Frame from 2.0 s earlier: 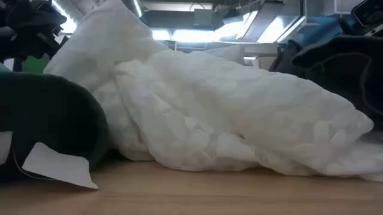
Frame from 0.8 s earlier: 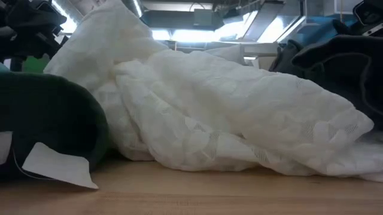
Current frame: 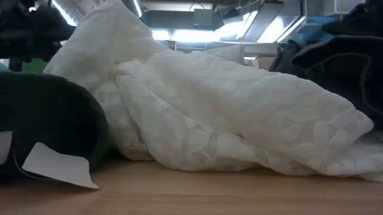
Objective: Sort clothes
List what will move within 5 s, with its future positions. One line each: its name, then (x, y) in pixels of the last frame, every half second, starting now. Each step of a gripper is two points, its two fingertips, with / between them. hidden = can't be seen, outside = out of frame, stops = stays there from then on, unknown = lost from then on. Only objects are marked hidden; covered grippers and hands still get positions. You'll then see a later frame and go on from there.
left gripper: (27, 27)/(78, 29) (34, 15)/(81, 15) (39, 5)/(83, 5) outside outside (150, 21)/(192, 16) (165, 40)/(207, 35) (180, 59)/(221, 53) (194, 78)/(236, 72) (203, 70)/(229, 66) (212, 62)/(222, 60)
right gripper: (321, 28)/(340, 27) (320, 28)/(338, 28) (318, 28)/(336, 29) (318, 28)/(336, 29) (317, 30)/(336, 30) (320, 29)/(337, 30) (321, 32)/(338, 33) (322, 35)/(339, 36) (323, 38)/(340, 39) stops

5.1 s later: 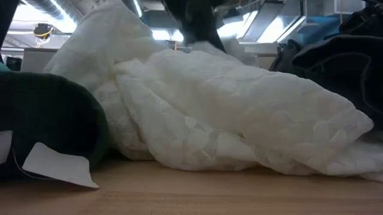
light gray garment: (218, 79) (215, 50) (195, 32) (165, 30) (137, 37) (126, 51) hidden hidden hidden hidden hidden
left gripper: (214, 61)/(221, 59) outside outside outside outside outside (107, 36)/(114, 34) (105, 57)/(116, 56) (102, 54)/(129, 53) (122, 36)/(150, 32) (150, 51)/(174, 47)

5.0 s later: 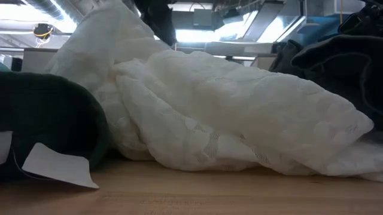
light gray garment: hidden hidden hidden hidden (136, 50) (113, 42) (93, 48) hidden hidden hidden hidden
floral garment: hidden hidden hidden hidden (30, 27) (26, 32) (23, 33) hidden hidden hidden hidden
left gripper: (150, 51)/(174, 47) (147, 78)/(172, 75) (148, 62)/(166, 59) (149, 45)/(160, 43) (136, 23)/(142, 21) (107, 14)/(114, 12) (95, 37)/(102, 36) (93, 63)/(100, 62) (86, 59)/(109, 57) (112, 49)/(140, 45) (129, 58)/(156, 54)

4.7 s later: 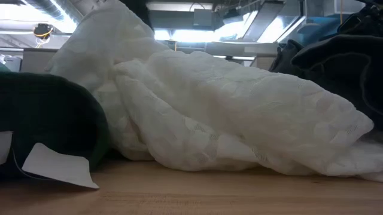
left gripper: (126, 45)/(154, 41) (131, 67)/(157, 64) (132, 75)/(156, 72) (126, 60)/(148, 58) (114, 59)/(136, 56) (100, 61)/(122, 58) (90, 59)/(112, 56) (91, 40)/(118, 37) (96, 33)/(123, 30) stops
right gripper: (319, 40)/(337, 41) (319, 40)/(337, 41) (319, 40)/(337, 41) (319, 40)/(337, 41) (319, 40)/(337, 41) (318, 40)/(336, 41) (317, 40)/(335, 41) (313, 40)/(328, 35) (305, 43)/(319, 26) (308, 59)/(325, 47) (309, 70)/(328, 60)

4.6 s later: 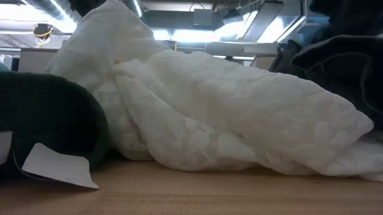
dark garment: (335, 90) (335, 90) (335, 90) (335, 90) (340, 88) (348, 87) (347, 81) (322, 62) (284, 41) (284, 33) hidden
right gripper: (308, 63)/(326, 51) (309, 72)/(328, 62) (310, 81)/(331, 74) (314, 90)/(332, 85) (323, 99)/(332, 97) (332, 93)/(339, 91) (329, 63)/(336, 61) outside outside outside outside

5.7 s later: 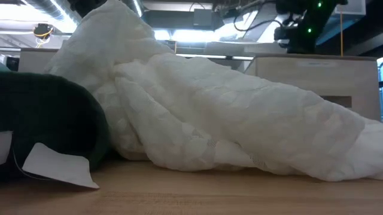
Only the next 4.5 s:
right gripper: (293, 81)/(300, 81) (287, 89)/(306, 90) (277, 76)/(296, 75) (261, 47)/(276, 45) (243, 19)/(257, 17) outside (219, 25)/(244, 22) (204, 54)/(233, 49) (191, 79)/(198, 55) (179, 105)/(187, 99)

